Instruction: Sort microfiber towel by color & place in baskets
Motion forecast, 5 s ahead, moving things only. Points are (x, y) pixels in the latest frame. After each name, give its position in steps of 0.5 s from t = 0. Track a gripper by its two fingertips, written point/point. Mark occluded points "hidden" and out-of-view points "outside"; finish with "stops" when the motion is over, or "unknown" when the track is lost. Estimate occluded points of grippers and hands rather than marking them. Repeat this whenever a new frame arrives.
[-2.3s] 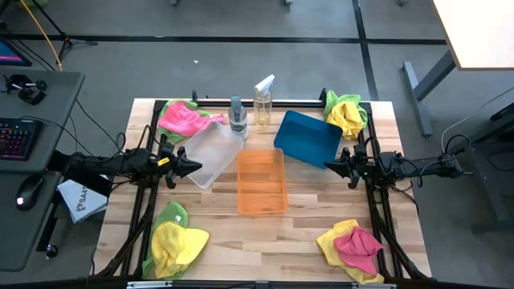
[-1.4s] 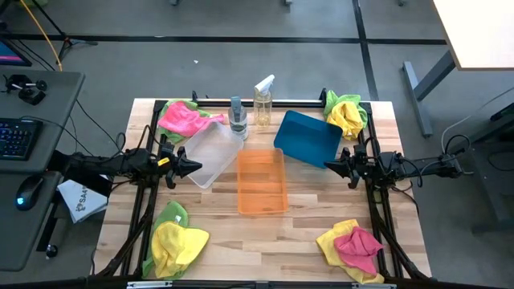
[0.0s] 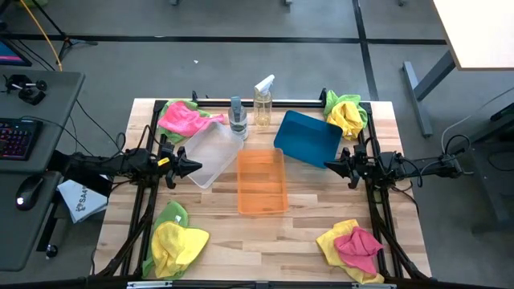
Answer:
yellow microfiber towel: (346, 119) (346, 119) (346, 119) (346, 119) (346, 119) (346, 119) (346, 120) (344, 120) (342, 117) (337, 115) (322, 117)
robot's right gripper: (324, 164)/(324, 164) (324, 164)/(324, 164) (324, 164)/(324, 164) (324, 164)/(324, 164) (334, 140)/(334, 140) (347, 110)/(347, 110) (341, 107)/(342, 107) (335, 107)/(345, 112) (338, 108)/(342, 111) (341, 92)/(341, 92) (323, 104)/(323, 104)

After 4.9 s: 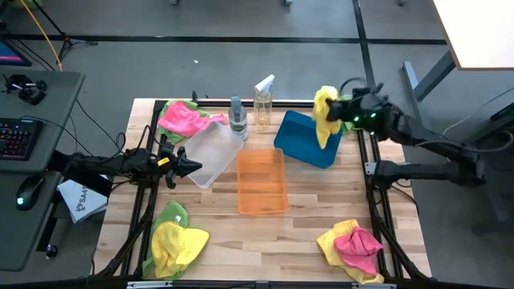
yellow microfiber towel: (326, 115) (308, 125) (296, 142) (312, 140) (315, 142) (309, 141) stops
robot's right gripper: (326, 101)/(326, 101) (305, 117)/(305, 117) (290, 146)/(290, 146) (312, 129)/(312, 129) (312, 130)/(316, 130) (293, 135)/(301, 135) (300, 138)/(300, 138) (294, 124)/(294, 124) (307, 197)/(313, 194) (334, 224)/(344, 219) (338, 233)/(347, 227)

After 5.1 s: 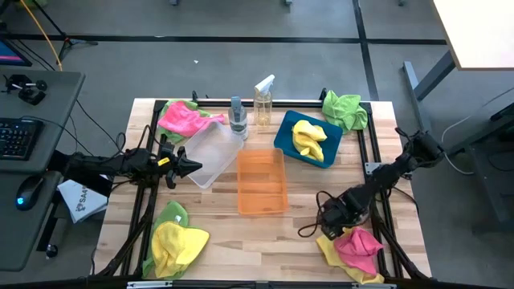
yellow microfiber towel: (347, 250) (336, 237) (324, 224) (320, 200) (330, 129) (318, 123) (308, 134) (304, 139) stops
pink microfiber towel: (358, 249) (347, 247) (335, 244) (331, 247) stops
robot's right gripper: (338, 235)/(347, 229) (339, 228)/(340, 227) (327, 217)/(327, 217) (327, 167)/(327, 167) (336, 110)/(336, 110) (312, 113)/(312, 113) (300, 119)/(300, 119) (306, 143)/(306, 143) (306, 133)/(317, 129) (328, 122)/(342, 122) (328, 103)/(338, 109)

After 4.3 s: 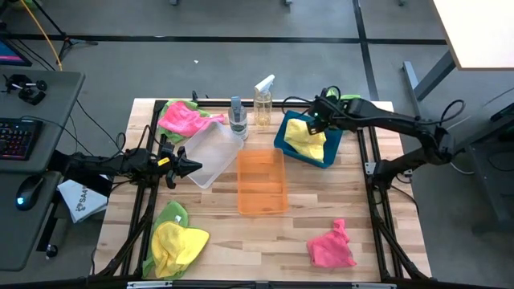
green microfiber towel: (345, 111) (345, 112) (345, 113) (333, 105) (301, 117) (268, 169) (259, 187) (272, 171) (260, 182) stops
robot's right gripper: (319, 123)/(332, 120) (325, 107)/(336, 112) (323, 106)/(333, 111) (326, 102)/(326, 102) (312, 102)/(312, 102) (261, 165)/(261, 165) (281, 157)/(281, 157) (264, 167)/(264, 167) (257, 186)/(257, 186) (260, 191)/(264, 183) (278, 183)/(281, 174)

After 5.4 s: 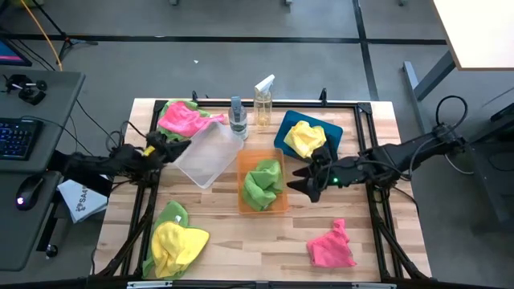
yellow microfiber towel: (177, 247) (177, 247) (177, 247) (178, 247) (179, 247) (198, 240) (263, 196) (299, 149) (316, 134) (320, 140) (320, 142)
robot's left gripper: (191, 143)/(191, 143) (214, 198)/(213, 201) (186, 256)/(185, 262) (177, 266)/(177, 272) (182, 262)/(181, 268) (197, 254)/(197, 254) (250, 160)/(250, 160) (294, 112)/(294, 112) (305, 100)/(305, 100) (327, 126)/(327, 126) (320, 116)/(320, 116)
robot's right gripper: (288, 183)/(293, 174) (289, 174)/(296, 164) (298, 184)/(305, 172) (299, 183)/(307, 171) (299, 181)/(307, 169) (294, 178)/(301, 166) (311, 141)/(314, 129) (328, 118)/(335, 108) (326, 122)/(334, 110) (327, 116)/(337, 106) (324, 117)/(335, 108)

